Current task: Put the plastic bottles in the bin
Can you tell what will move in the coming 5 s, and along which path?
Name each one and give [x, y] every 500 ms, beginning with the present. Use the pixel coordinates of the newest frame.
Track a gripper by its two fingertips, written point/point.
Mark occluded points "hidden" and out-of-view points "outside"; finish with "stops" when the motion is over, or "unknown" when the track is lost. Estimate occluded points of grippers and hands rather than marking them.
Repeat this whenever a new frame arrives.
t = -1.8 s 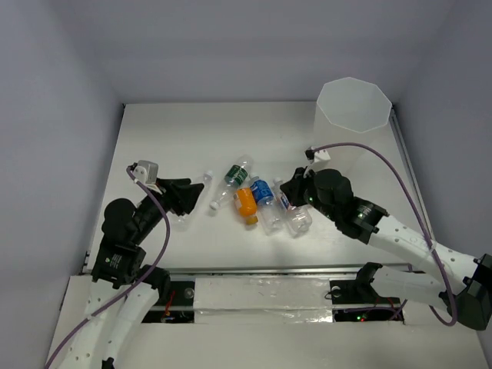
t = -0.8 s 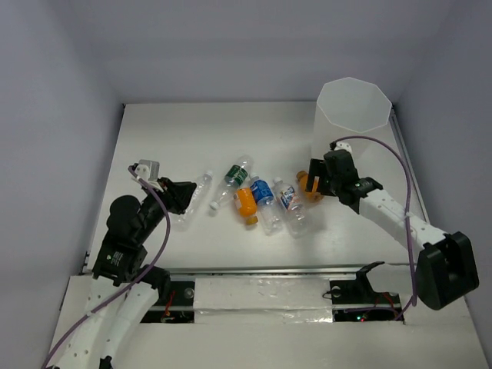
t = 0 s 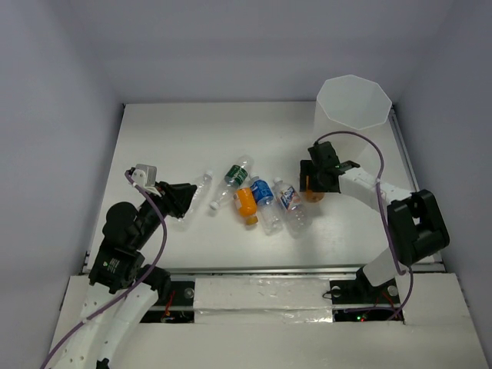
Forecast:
orange juice bottle: [312, 187] [313, 167] [330, 115] [348, 89] hidden hidden hidden hidden hidden hidden hidden
clear unlabelled bottle: [192, 200] [192, 200] [192, 200] [192, 200] [192, 200] [192, 200] [192, 197] [187, 170] [217, 110] [306, 56] [346, 61]
left gripper: [198, 187]/[191, 184] [198, 186]/[191, 184] [204, 185]/[190, 172] [204, 188]/[193, 160] [205, 191]/[200, 162] [208, 195]/[194, 181] [210, 194]/[187, 194] [205, 173]/[184, 169] [231, 122]/[208, 109] [313, 67]/[284, 51] [355, 69]/[330, 60]
right gripper: [302, 191]/[315, 191] [307, 180]/[320, 183] [322, 128]/[337, 146] [334, 104]/[349, 117] [340, 112]/[354, 120] [333, 123]/[349, 140] [324, 132]/[343, 157] [322, 135]/[342, 161] [317, 156]/[335, 180] [307, 196]/[323, 216] [304, 210]/[324, 229]

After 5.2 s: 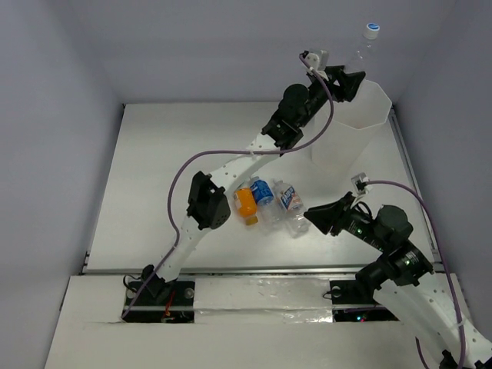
clear unlabelled bottle: [355, 67] [339, 116] [338, 117] [338, 117] [338, 117] [338, 117] [338, 117] [338, 117] hidden [338, 117] [338, 117]
bottle with red, white and blue label: [293, 207] [293, 207] [293, 207] [293, 207] [293, 207] [297, 204] [303, 199] [307, 180] [335, 112] [351, 95] [355, 97]
bottle with green label: [233, 181] [233, 181] [233, 181] [233, 181] [233, 181] [233, 181] [233, 181] [233, 181] [226, 179] [218, 170] [226, 154]
left gripper: [365, 74]/[343, 67] [362, 82]/[340, 75] [279, 123]/[274, 110] [246, 152]/[208, 148] [244, 157]/[199, 154] [248, 160]/[212, 157] [250, 170]/[230, 164] [250, 171]/[232, 165] [239, 169]/[220, 165] [226, 146]/[207, 144] [231, 125]/[212, 123]
right gripper: [304, 214]/[324, 233] [302, 214]/[323, 233] [303, 201]/[321, 219] [290, 199]/[308, 206] [284, 202]/[301, 204] [286, 202]/[303, 202] [293, 199]/[311, 199] [297, 181]/[316, 188] [325, 112]/[340, 136] [341, 75]/[371, 90] [350, 68]/[379, 82]

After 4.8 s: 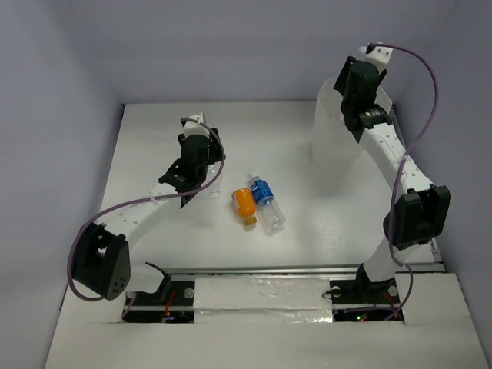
bottle with red, white and blue label: [356, 91] [354, 106] [351, 120] stops
bottle with green label: [214, 164] [242, 139] [270, 115] [310, 85] [338, 76] [344, 99] stops
bottle with blue label: [266, 204] [266, 204] [266, 204] [266, 204] [266, 204] [266, 204] [266, 204] [266, 204] [266, 202] [268, 191] [284, 164]
left gripper: [218, 132]/[200, 133] [250, 115]/[230, 110] [282, 97]/[260, 86] [321, 68]/[299, 61] [349, 54]/[325, 52] [349, 67]/[321, 65] [296, 111]/[280, 107] [240, 183]/[226, 170] [240, 206]/[225, 189] [243, 201]/[225, 183] [246, 197]/[227, 180]
right gripper: [347, 59]/[384, 72] [354, 81]/[372, 98] [360, 102]/[360, 124] [348, 150]/[354, 177] [328, 186]/[343, 212] [319, 190]/[336, 214] [297, 189]/[315, 204] [268, 195]/[288, 199] [259, 196]/[276, 196] [259, 186]/[276, 186] [276, 156]/[296, 158]

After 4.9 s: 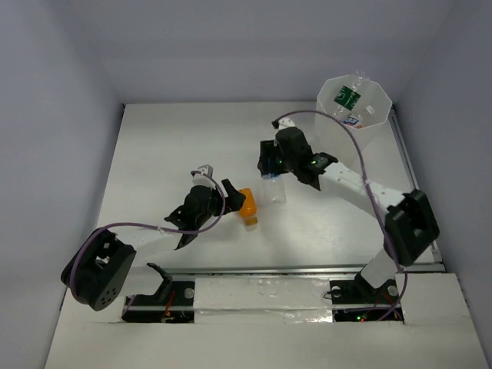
bottle with blue label: [271, 175] [332, 123] [373, 89] hidden hidden hidden [370, 111] stops
orange juice bottle: [247, 206] [246, 207] [245, 209] [244, 212] [249, 203] [270, 158] [290, 113] [318, 95] [346, 95] [342, 115] [342, 119]
left gripper: [245, 198]/[226, 180] [248, 197]/[232, 179] [251, 197]/[237, 178] [252, 198]/[239, 179] [255, 188]/[241, 170] [274, 139]/[255, 123] [293, 90]/[269, 76] [321, 74]/[299, 65] [350, 79]/[333, 76] [348, 79]/[297, 79] [291, 121]/[273, 102]
right gripper: [261, 171]/[278, 171] [334, 97]/[363, 111] [380, 50]/[417, 72] [370, 58]/[410, 77] [361, 75]/[406, 96] [335, 125]/[366, 146] [310, 176]/[326, 195] [288, 204]/[304, 221] [275, 216]/[294, 232] [277, 214]/[295, 231] [291, 201]/[308, 224]

